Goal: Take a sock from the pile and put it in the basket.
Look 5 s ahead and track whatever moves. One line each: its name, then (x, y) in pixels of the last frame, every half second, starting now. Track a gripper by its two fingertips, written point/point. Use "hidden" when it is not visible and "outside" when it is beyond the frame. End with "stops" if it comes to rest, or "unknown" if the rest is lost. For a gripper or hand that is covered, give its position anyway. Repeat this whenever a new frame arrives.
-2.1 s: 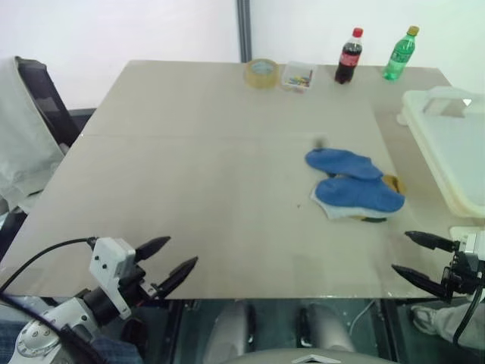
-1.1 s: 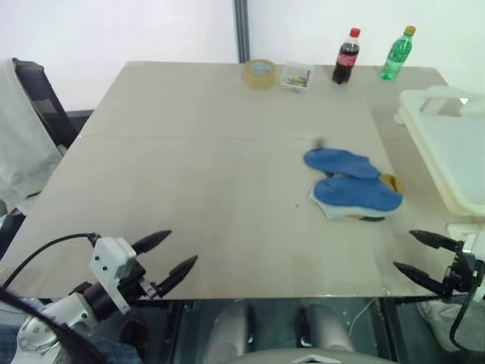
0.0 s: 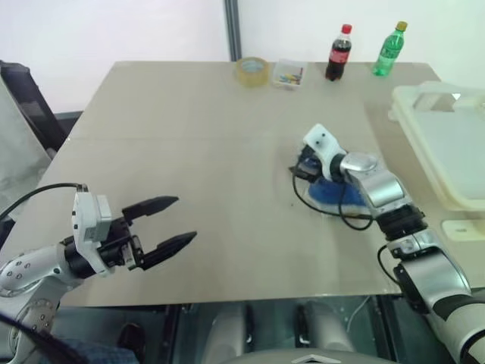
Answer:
blue sock: (336, 161) (333, 161) (331, 160) (327, 158) (316, 164) (278, 200) (254, 221) stops
blue sock: (352, 192) (350, 191) (349, 190) (348, 190) (347, 189) (347, 189) (347, 189) (347, 189) (345, 189) (342, 188) (268, 186)
left gripper: (179, 198)/(197, 232) (183, 201)/(202, 235) (185, 202)/(203, 237) (186, 203)/(204, 238) (187, 204)/(204, 239) (182, 206)/(200, 240) (170, 204)/(189, 237) (175, 202)/(192, 236) (177, 202)/(194, 235) stops
right gripper: (302, 155)/(289, 168) (305, 155)/(296, 167) (302, 154)/(295, 162) (299, 152)/(294, 157) (289, 158)/(285, 162) (249, 196)/(245, 204) (230, 209)/(222, 228) (289, 186)/(283, 203) (315, 177)/(310, 191) (314, 175)/(311, 180) (245, 174)/(242, 178)

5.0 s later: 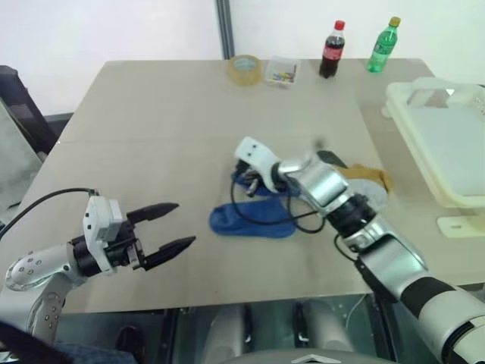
blue sock: (268, 186) (248, 185) (247, 184) (248, 184) (249, 182) (252, 182) (258, 215) stops
left gripper: (179, 205)/(196, 237) (164, 174)/(189, 199) (185, 169)/(207, 189) (210, 171)/(230, 188) (222, 183)/(225, 186) (220, 181)/(223, 184) (224, 210)/(227, 214) (228, 212)/(232, 215) (226, 206)/(239, 215) (217, 198)/(242, 214) (212, 194)/(232, 202)
right gripper: (245, 174)/(242, 178) (242, 162)/(236, 174) (263, 167)/(257, 178) (281, 177)/(277, 186) (281, 180)/(278, 185) (291, 183)/(288, 187) (299, 221)/(296, 225) (301, 217)/(298, 221) (286, 205)/(279, 215) (270, 195)/(259, 214) (272, 200)/(262, 218)

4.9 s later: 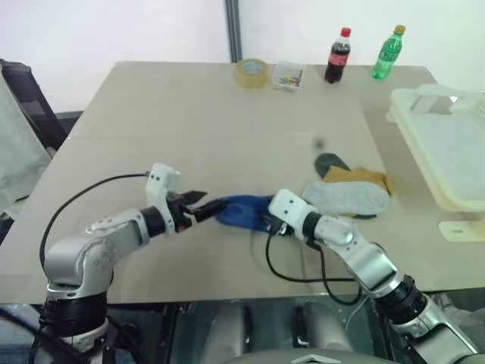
blue sock: (258, 215) (259, 214) (260, 212) (269, 211) (280, 211) (280, 212) (279, 212) (280, 210) (285, 209) (293, 210) (298, 211)
blue sock: (258, 213) (259, 212) (260, 210) (269, 209) (280, 209) (280, 210) (279, 210) (280, 208) (285, 207) (293, 209) (298, 209)
left gripper: (208, 193)/(230, 202) (229, 198)/(241, 205) (246, 191)/(248, 197) (250, 183)/(247, 194) (263, 180)/(259, 192) (261, 179)/(255, 191) (245, 187)/(242, 197) (256, 193)/(256, 200) (267, 178)/(261, 192) (283, 177)/(278, 192) (302, 171)/(298, 188)
right gripper: (272, 199)/(262, 218) (272, 201)/(263, 219) (271, 202)/(264, 220) (279, 202)/(273, 220) (304, 198)/(296, 215) (307, 196)/(299, 213) (290, 200)/(281, 218) (289, 199)/(278, 216) (298, 197)/(288, 213) (316, 194)/(307, 208) (319, 193)/(304, 207)

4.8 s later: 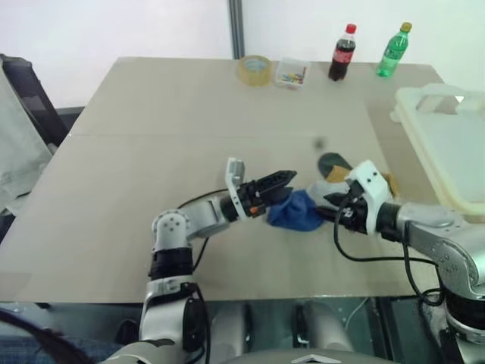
blue sock: (296, 211) (300, 210) (302, 212) (301, 212) (289, 222) (292, 230) (311, 217) (301, 219) (297, 222) (296, 223) (320, 207)
blue sock: (296, 209) (300, 209) (302, 210) (301, 210) (289, 221) (292, 228) (311, 214) (301, 217) (297, 220) (296, 221) (320, 205)
left gripper: (297, 173)/(293, 189) (310, 169)/(305, 186) (309, 168)/(305, 184) (304, 167)/(301, 183) (275, 165)/(272, 179) (251, 181)/(262, 192) (254, 183)/(267, 210) (257, 188)/(268, 222) (259, 189)/(270, 223) (261, 189)/(271, 222) (263, 185)/(273, 220)
right gripper: (323, 196)/(314, 209) (313, 188)/(288, 205) (310, 201)/(297, 217) (308, 206)/(301, 215) (298, 219)/(294, 225) (301, 224)/(297, 228) (322, 204)/(319, 208) (309, 210)/(305, 214) (303, 221)/(300, 225) (303, 229)/(299, 232) (330, 213)/(327, 217)

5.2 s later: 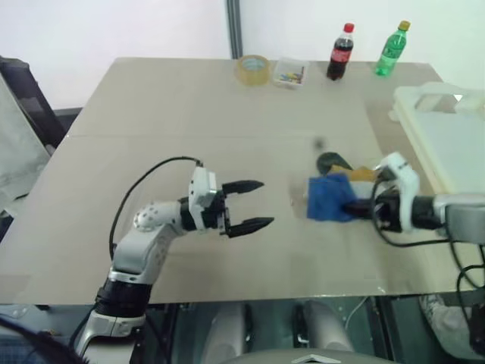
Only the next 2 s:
blue sock: (333, 199) (404, 140) (462, 139) (462, 149) (467, 154)
blue sock: (333, 197) (404, 139) (462, 137) (462, 148) (467, 152)
left gripper: (264, 184)/(274, 219) (287, 144)/(297, 189) (300, 140)/(310, 184) (299, 143)/(308, 184) (261, 165)/(276, 198)
right gripper: (344, 205)/(341, 209) (418, 148)/(415, 152) (476, 134)/(474, 140) (481, 118)/(483, 157) (368, 188)/(354, 206)

